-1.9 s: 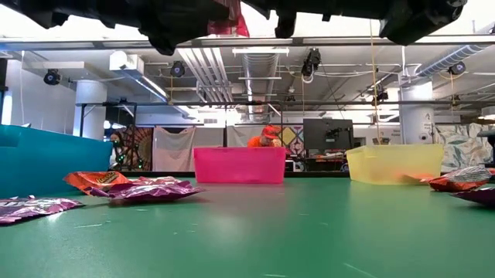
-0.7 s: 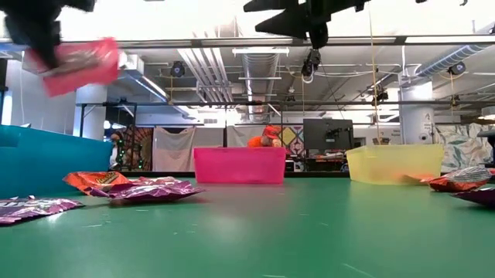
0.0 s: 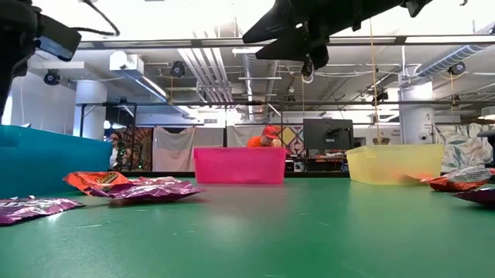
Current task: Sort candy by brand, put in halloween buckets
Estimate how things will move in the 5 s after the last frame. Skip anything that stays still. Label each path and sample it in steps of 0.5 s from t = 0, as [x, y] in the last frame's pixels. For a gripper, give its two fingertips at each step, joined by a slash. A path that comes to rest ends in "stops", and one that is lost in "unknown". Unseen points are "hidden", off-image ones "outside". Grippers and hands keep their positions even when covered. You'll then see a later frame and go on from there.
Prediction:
purple Skittles packet: [147, 191] [147, 191] [148, 190] [148, 190] [142, 191] [132, 192] [128, 193] [129, 189] [135, 187] [168, 159] [219, 114]
robot's left gripper: outside [103, 58]/[97, 50] [121, 50]/[117, 44] [120, 61]/[116, 56] [122, 62]/[119, 58] stops
robot's right gripper: [243, 40]/[254, 55] [225, 37]/[234, 56] [185, 150]/[195, 154] [167, 191]/[177, 197] [174, 196]/[174, 196] [168, 125]/[168, 125] [154, 133]/[158, 140] [142, 183]/[152, 181] [150, 204]/[155, 198] [171, 178]/[171, 178] [231, 108]/[233, 108]

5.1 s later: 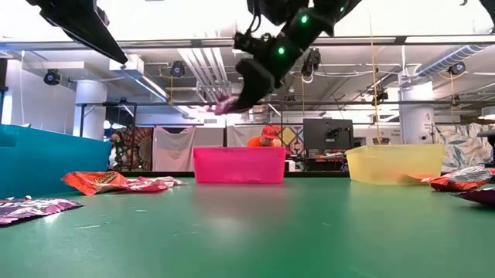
purple Skittles packet: [230, 105] [241, 175] stops
orange Reese's packet: [460, 180] [460, 180] [460, 180] [459, 180] [459, 180] [458, 181] [430, 164] [372, 103] [389, 175] stops
robot's left gripper: [125, 61]/[122, 57] [125, 61]/[122, 57] [126, 60]/[123, 55] [128, 58]/[125, 53] [132, 55]/[128, 50] [133, 53]/[130, 49] [134, 53]/[131, 48] [135, 52]/[132, 47] [135, 52]/[133, 47] [140, 42]/[138, 35] [140, 82]/[135, 79]
robot's right gripper: [236, 110]/[238, 109] [246, 131]/[253, 130] [298, 82]/[305, 98] [482, 122]/[456, 128] [470, 178]/[450, 171] [453, 193]/[439, 188] [416, 175]/[414, 175] [361, 108]/[363, 108] [384, 132]/[389, 128] [357, 120]/[369, 116] [316, 90]/[326, 94]

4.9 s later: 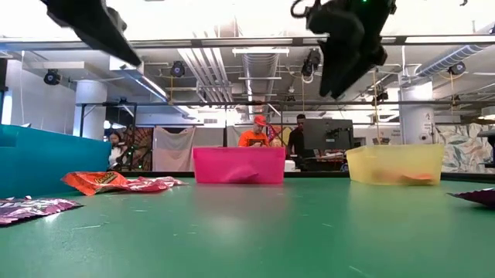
red candy packet: [142, 185] [142, 185] [142, 185] [147, 184] [154, 184] [145, 120] [48, 95] hidden hidden hidden hidden
robot's left gripper: [139, 63]/[134, 56] [134, 148]/[126, 148] [148, 174]/[135, 182] [156, 182]/[148, 190] [154, 185]/[154, 185] [145, 115]/[145, 115] [42, 88]/[42, 88] [41, 114]/[31, 112] [91, 93]/[73, 87] [132, 75]/[122, 74] [133, 75]/[123, 74]
robot's right gripper: [323, 97]/[333, 99] [308, 78]/[318, 85] [308, 80]/[317, 87] [307, 81]/[317, 88] [308, 82]/[317, 88] [308, 86]/[318, 92] [304, 88]/[314, 94] [301, 86]/[311, 93] [323, 88]/[332, 105] [473, 109]/[488, 127] outside

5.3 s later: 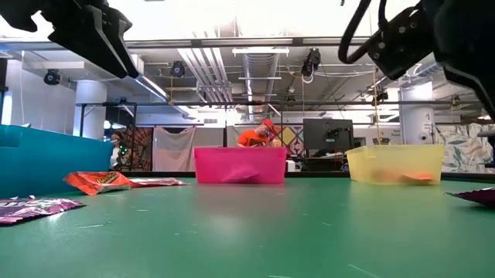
purple Skittles packet: [483, 197] [483, 197] [477, 195] [334, 127] [250, 123] [245, 163] [247, 172] stops
robot's left gripper: [135, 75]/[127, 76] [135, 79]/[127, 80] [135, 79]/[126, 80] [135, 79]/[126, 80] [128, 83]/[120, 81] [124, 82]/[117, 79] [146, 100]/[147, 97] [152, 144]/[157, 146] [155, 161]/[162, 166] [153, 175]/[160, 182] [156, 180]/[161, 186]
robot's right gripper: outside outside outside [328, 128]/[328, 128] [230, 103]/[230, 103] [226, 109]/[233, 111] [236, 71]/[245, 77] stops

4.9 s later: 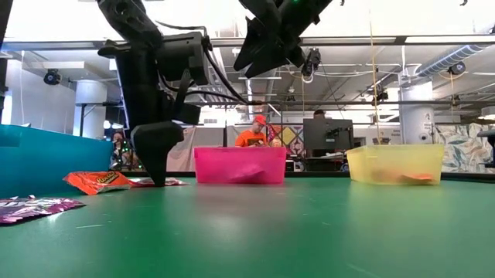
red candy packet: [157, 182] [158, 182] [151, 164] [129, 122] [45, 105] hidden hidden hidden hidden hidden hidden
robot's left gripper: [156, 180]/[161, 186] [160, 184]/[161, 185] [160, 168]/[160, 168] [134, 122]/[134, 122] [53, 108]/[52, 108] [39, 113]/[36, 113] [71, 106]/[55, 106] [116, 83]/[105, 86] [120, 82]/[110, 85] [119, 84]/[111, 87] [121, 83]/[114, 86]
robot's right gripper: [236, 69]/[246, 76] [236, 70]/[246, 77] [239, 75]/[248, 82] [238, 76]/[248, 84] [249, 87]/[258, 93] [291, 103]/[299, 107] [375, 97]/[377, 108] outside outside outside outside

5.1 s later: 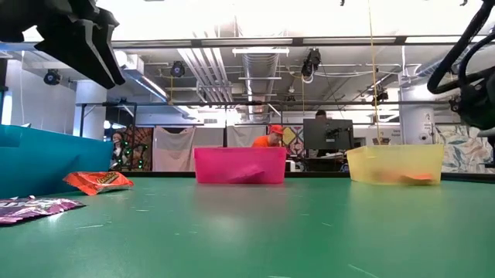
orange Reese's packet: hidden hidden [384, 90] [381, 109] [387, 174] stops
purple Skittles packet: hidden hidden hidden hidden hidden hidden hidden hidden hidden [345, 139] [306, 96]
robot's left gripper: [122, 83]/[114, 86] [125, 81]/[118, 85] [130, 77]/[124, 81] [130, 77]/[126, 79] [131, 77]/[126, 78] [146, 62]/[137, 60] [156, 51]/[147, 48] [156, 51]/[147, 48] [156, 51]/[147, 48] [162, 47]/[156, 45] [167, 42]/[164, 41]
robot's right gripper: outside outside [377, 89]/[383, 94] [380, 99]/[387, 97] [362, 102]/[376, 102] outside outside outside outside [398, 131]/[398, 131] [298, 71]/[298, 71]

